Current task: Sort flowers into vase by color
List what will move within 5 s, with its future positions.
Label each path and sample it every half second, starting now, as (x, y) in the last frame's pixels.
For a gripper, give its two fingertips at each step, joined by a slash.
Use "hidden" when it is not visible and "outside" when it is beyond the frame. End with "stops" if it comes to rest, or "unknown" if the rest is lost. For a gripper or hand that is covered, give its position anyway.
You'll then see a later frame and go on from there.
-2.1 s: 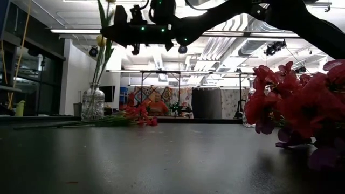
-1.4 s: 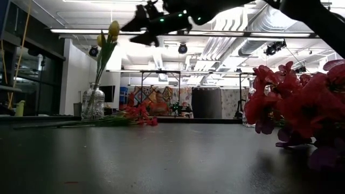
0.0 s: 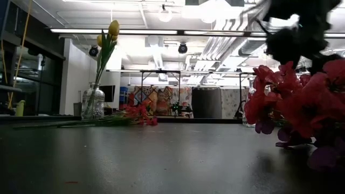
small red flower bunch: hidden hidden hidden hidden hidden hidden hidden (263, 47) (246, 15) (242, 16) (239, 23)
right gripper: (309, 85)/(318, 87) (301, 110)/(319, 110) (292, 121)/(309, 121) (290, 123)/(304, 123) (291, 124)/(299, 124) (292, 124)/(294, 124) (296, 85)/(298, 85) (274, 47)/(277, 48) (249, 19)/(250, 21) (244, 26)/(245, 29) (243, 35)/(244, 38)

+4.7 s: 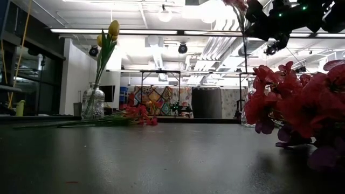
small red flower bunch: (240, 19) (239, 26) (238, 34) (238, 42) (238, 45) stops
red flower bunch: (301, 99) (301, 99) (301, 99) (301, 99) (301, 99) (301, 99) (301, 99) (300, 100) (295, 101) (291, 98) (287, 95)
purple flower bunch: (313, 132) (313, 132) (313, 132) (313, 132) (313, 132) (313, 132) (313, 132) (311, 132) (306, 133) (305, 131) (305, 128)
right gripper: (244, 32)/(245, 35) (243, 37)/(243, 40) (246, 38)/(249, 44) (251, 38)/(255, 48) (268, 25)/(274, 38) (305, 41)/(326, 41) outside outside outside outside outside

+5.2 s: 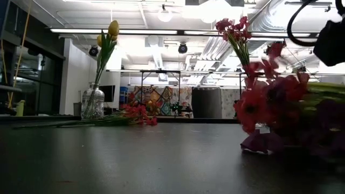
red flower bunch: (286, 94) (265, 50) hidden (243, 5) (251, 10) (246, 16) (244, 20) (243, 23) (240, 26) (238, 29) (236, 31)
right gripper: outside (323, 43)/(328, 46) outside (256, 4)/(257, 6) (252, 11)/(253, 14) (246, 22)/(247, 25) (245, 26)/(245, 28) (244, 27)/(245, 29) (243, 16)/(245, 19) (243, 6)/(244, 9) (248, 2)/(250, 6)

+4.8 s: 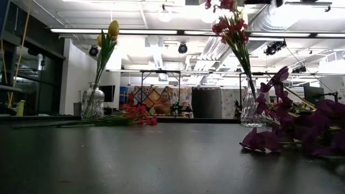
red flower bunch: (236, 31) (236, 31) (236, 31) (236, 31) (236, 31) (236, 32) (237, 37) (237, 39) stops
right gripper: (243, 0)/(244, 3) (257, 4)/(260, 10) (272, 9)/(276, 16) (268, 29)/(274, 37) (248, 61)/(253, 66) (242, 57)/(246, 61) (241, 59)/(243, 61) (240, 59)/(241, 61) (244, 54)/(246, 56) (253, 56)/(254, 58) (262, 63)/(264, 65)

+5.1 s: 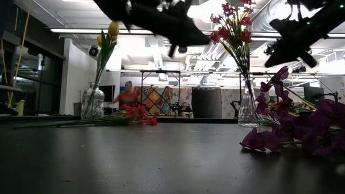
small red flower bunch: (232, 50) (232, 50) (232, 50) (232, 50) (232, 50) (232, 52) (234, 52) (236, 48) (238, 51) (239, 52) (238, 47)
red flower bunch: (238, 40) (238, 40) (238, 40) (238, 40) (238, 40) (239, 40) (241, 38) (242, 34) (244, 34) (244, 38) (244, 34)
left gripper: (210, 41)/(209, 39) (223, 72)/(222, 70) (220, 73)/(219, 71) (218, 73)/(217, 71) (218, 73)/(217, 71) (219, 73)/(218, 71) (218, 73)/(217, 71) stops
right gripper: (264, 65)/(266, 67) (256, 61)/(258, 63) (252, 52)/(254, 55) (245, 54)/(249, 62) (238, 53)/(244, 61) (233, 52)/(236, 57) (237, 54)/(238, 57) (237, 51)/(239, 55) (241, 43)/(242, 48) (241, 41)/(243, 44) (242, 39)/(244, 43)

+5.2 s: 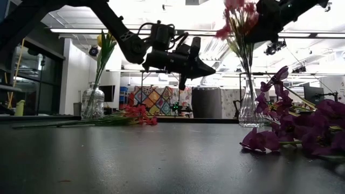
red flower bunch: (244, 33) (244, 40) stops
long-stemmed red flowers: (113, 119) (113, 119) (113, 119) (113, 119) (113, 119) (113, 119) (113, 119) (116, 119) (120, 120) (111, 121) (106, 121)
left gripper: (216, 72)/(215, 70) (212, 63)/(211, 60) (184, 53)/(167, 52) (153, 54)/(128, 52) (114, 93)/(107, 89) (106, 113)/(99, 111) (102, 125)/(98, 121) (107, 126)/(101, 124) (116, 124)/(106, 123) (108, 126)/(97, 123) (103, 126)/(91, 123)
right gripper: (243, 39)/(245, 43) (253, 25)/(256, 37) outside outside outside outside outside outside outside outside outside

